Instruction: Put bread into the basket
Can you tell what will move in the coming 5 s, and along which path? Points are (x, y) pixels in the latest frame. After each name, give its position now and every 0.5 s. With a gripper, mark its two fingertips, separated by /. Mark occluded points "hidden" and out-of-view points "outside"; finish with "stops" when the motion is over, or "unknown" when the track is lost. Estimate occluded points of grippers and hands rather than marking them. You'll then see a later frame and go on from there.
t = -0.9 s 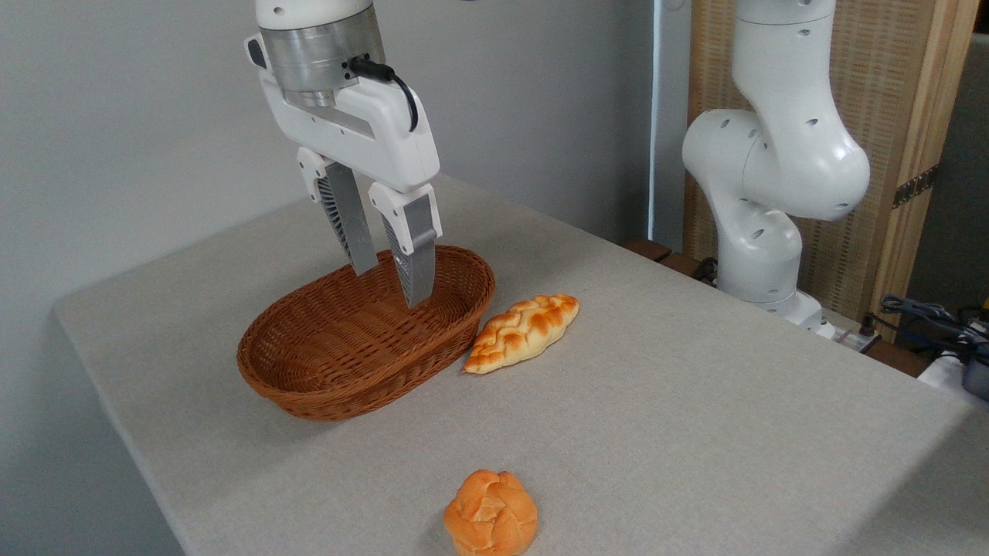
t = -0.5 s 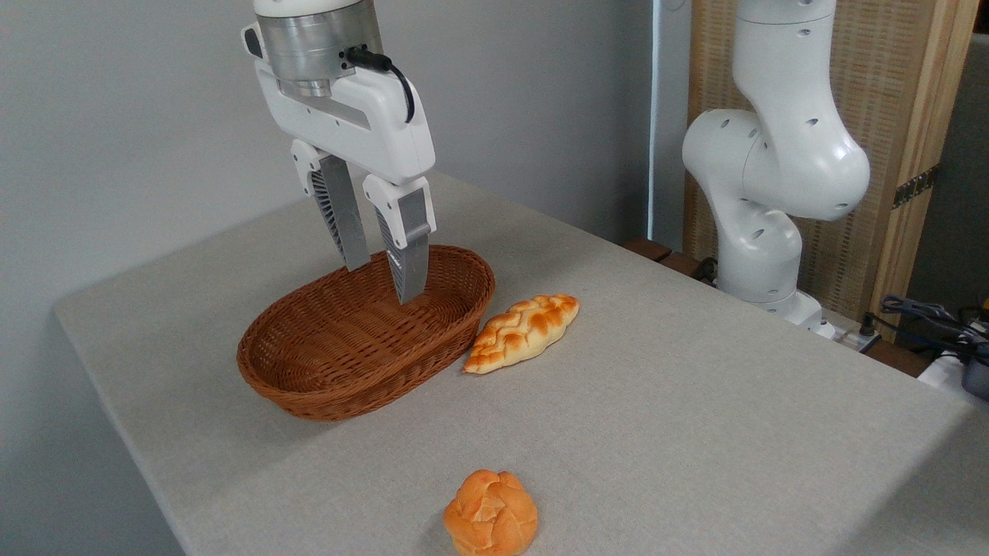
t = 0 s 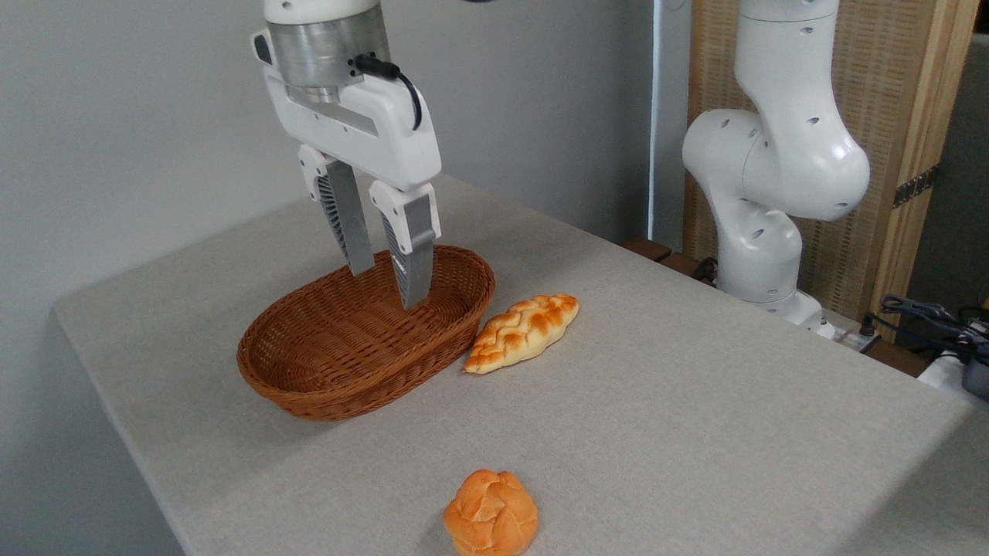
long braided bread: (522, 334) (522, 334) (522, 334) (522, 334) (522, 334) (521, 334) (521, 334) (525, 334) (521, 317) (408, 280) (352, 315)
robot gripper: (363, 270)/(414, 304) (464, 270)/(515, 297) (519, 280)/(558, 310) (525, 289)/(556, 323) (521, 309)/(549, 341) (521, 315)/(544, 343) (522, 317)/(541, 340) (532, 323)/(544, 337) (529, 300)/(539, 314) (420, 264)/(428, 278) (360, 298)/(369, 312)

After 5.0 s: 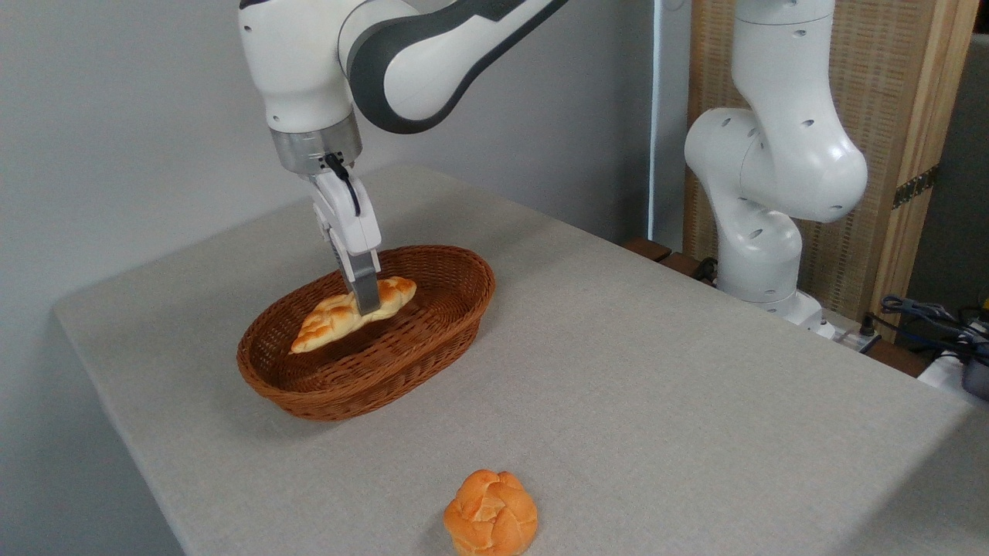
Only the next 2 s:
long braided bread: (352, 315) (354, 327) (366, 354) stops
robot gripper: (360, 298)/(369, 312) (355, 292)/(369, 314) (346, 281)/(369, 315) (356, 265)/(393, 297) (366, 249)/(417, 280)

